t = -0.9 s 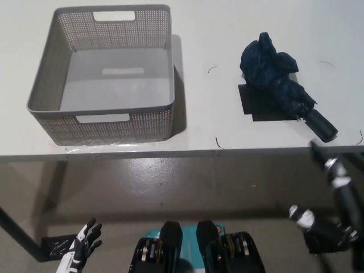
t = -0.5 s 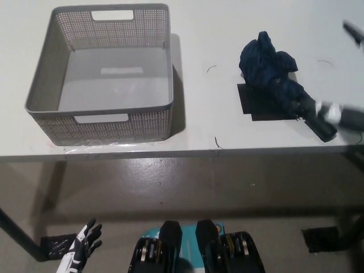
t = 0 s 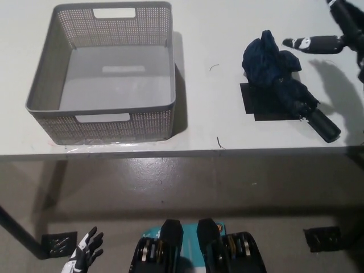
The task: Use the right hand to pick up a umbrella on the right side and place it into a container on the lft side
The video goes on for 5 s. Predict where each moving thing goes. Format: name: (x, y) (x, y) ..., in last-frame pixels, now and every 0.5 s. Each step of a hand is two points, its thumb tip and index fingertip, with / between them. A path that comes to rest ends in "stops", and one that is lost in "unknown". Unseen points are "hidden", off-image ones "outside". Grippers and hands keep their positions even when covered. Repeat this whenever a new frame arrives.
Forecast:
dark blue folded umbrella: (283, 86) (283, 86) (284, 87) (292, 91) (280, 81) (202, 27) (74, 7) (76, 40) (127, 80) stops
left robot hand: (96, 227)/(103, 233) (102, 225)/(109, 230) (100, 218)/(107, 224) (96, 216)/(103, 221) (95, 223)/(102, 228) (96, 223)/(104, 229) (103, 225)/(110, 231) (107, 224)/(114, 229) (110, 223)/(117, 228) stops
right robot hand: (283, 42)/(317, 0) (268, 69)/(289, 24) (256, 104)/(279, 63) (271, 106)/(292, 75) (264, 90)/(281, 67) (180, 35)/(199, 11) (39, 5)/(57, 0) (63, 53)/(72, 24) (111, 67)/(120, 20) (107, 51)/(124, 5) (150, 100)/(169, 44)

